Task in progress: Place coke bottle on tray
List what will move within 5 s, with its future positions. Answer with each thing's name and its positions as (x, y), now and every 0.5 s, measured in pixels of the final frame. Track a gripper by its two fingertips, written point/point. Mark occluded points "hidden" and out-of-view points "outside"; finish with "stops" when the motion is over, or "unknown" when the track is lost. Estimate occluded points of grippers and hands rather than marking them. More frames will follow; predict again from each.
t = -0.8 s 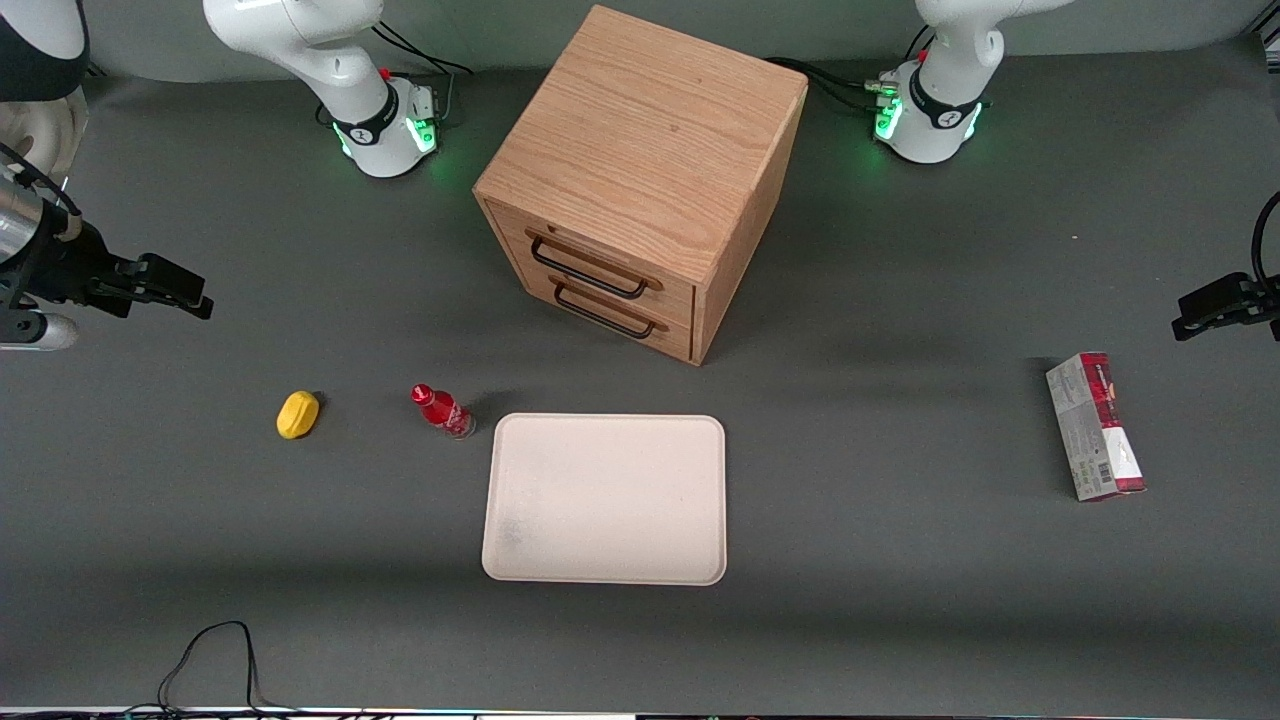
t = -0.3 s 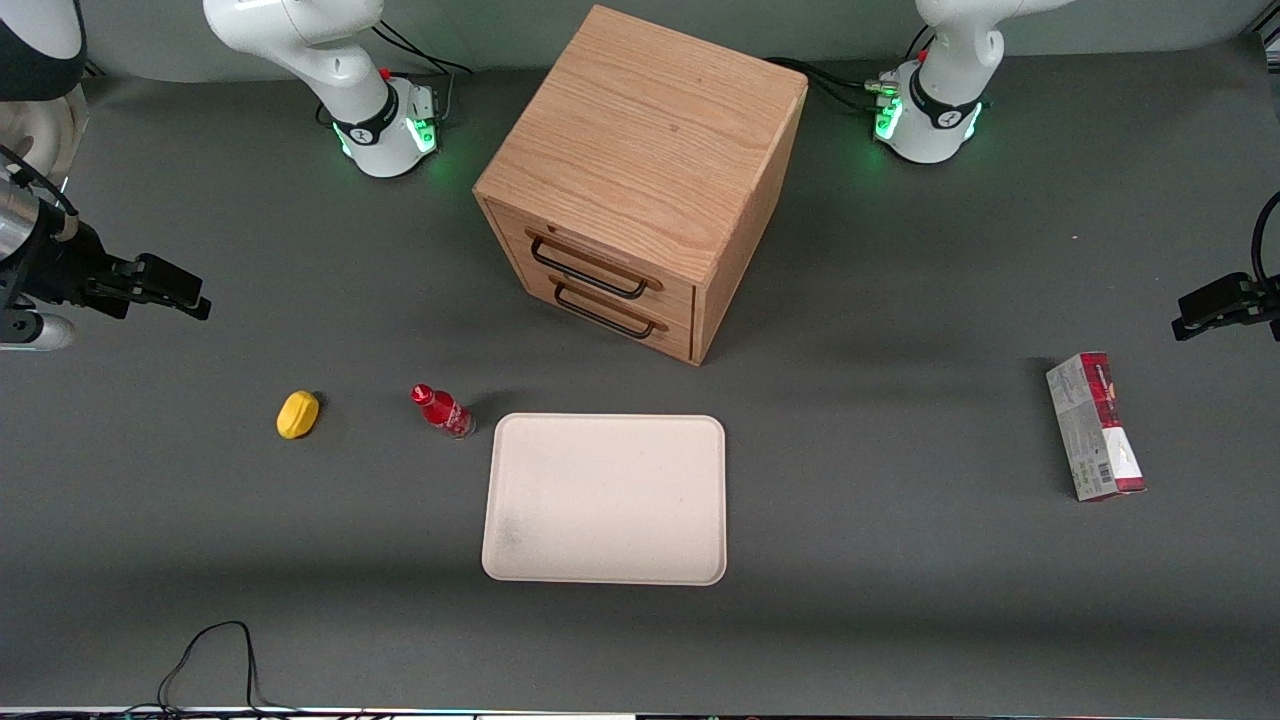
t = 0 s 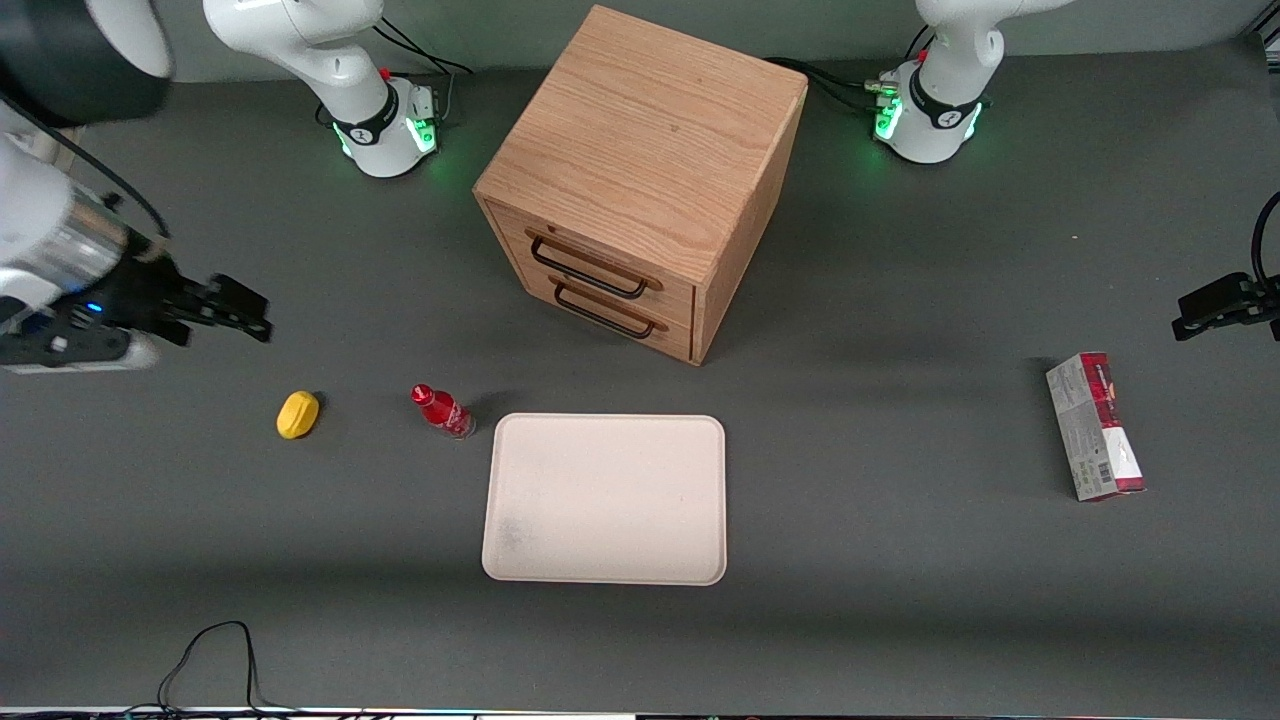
red coke bottle: (442, 410) (442, 410) (442, 410) (442, 412) (440, 416) (412, 418) (366, 455) (420, 523) (479, 573) (502, 568) (507, 556)
gripper: (191, 337)/(265, 334) (353, 393)/(415, 387) (394, 401)/(451, 394) (408, 403)/(451, 397) (414, 407)/(434, 404) (382, 410)/(405, 409) (322, 441)/(349, 439) (381, 518)/(408, 517) (452, 568)/(475, 567) (475, 559)/(498, 558) (476, 543)/(498, 542)

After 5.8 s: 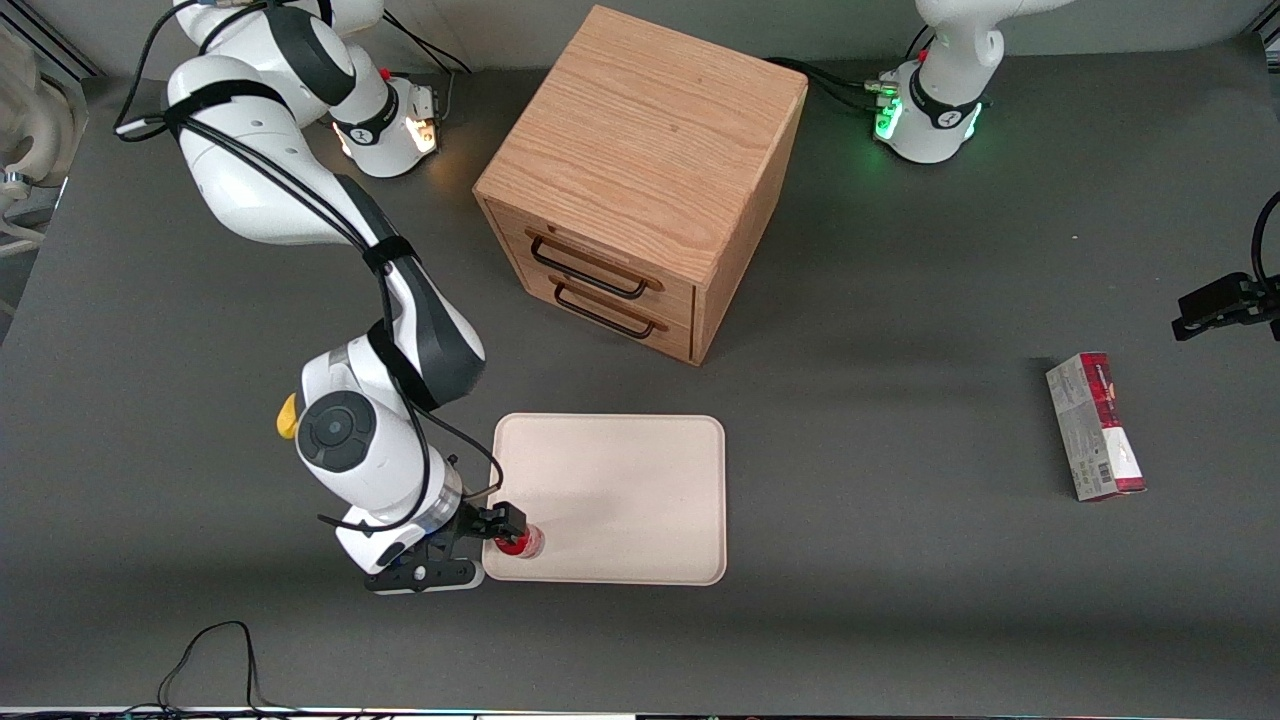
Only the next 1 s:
gripper: (450, 544)/(512, 539) (380, 510)/(450, 508) (205, 402)/(274, 403)

